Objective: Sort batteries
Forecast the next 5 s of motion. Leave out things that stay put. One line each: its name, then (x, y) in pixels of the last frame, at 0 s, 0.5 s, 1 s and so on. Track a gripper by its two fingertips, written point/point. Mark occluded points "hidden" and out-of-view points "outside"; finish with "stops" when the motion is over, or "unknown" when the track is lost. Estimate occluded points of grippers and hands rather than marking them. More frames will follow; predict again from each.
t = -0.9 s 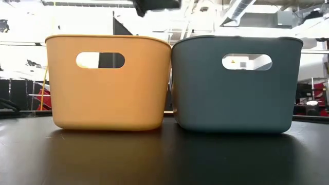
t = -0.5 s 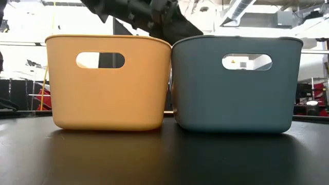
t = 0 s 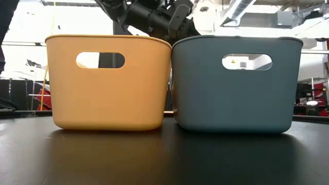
left gripper: (210, 55)/(203, 60) (189, 14)/(192, 3) (124, 1)/(121, 0) (109, 17)/(108, 15) (99, 36)/(96, 35) (86, 38)/(83, 36) (82, 34)/(80, 33) (81, 39)/(75, 36) (81, 45)/(71, 39) (80, 48)/(68, 41) (80, 48)/(68, 41)
right gripper: outside outside outside outside (273, 29)/(275, 26) (270, 35)/(272, 33) (269, 39)/(272, 37) stops

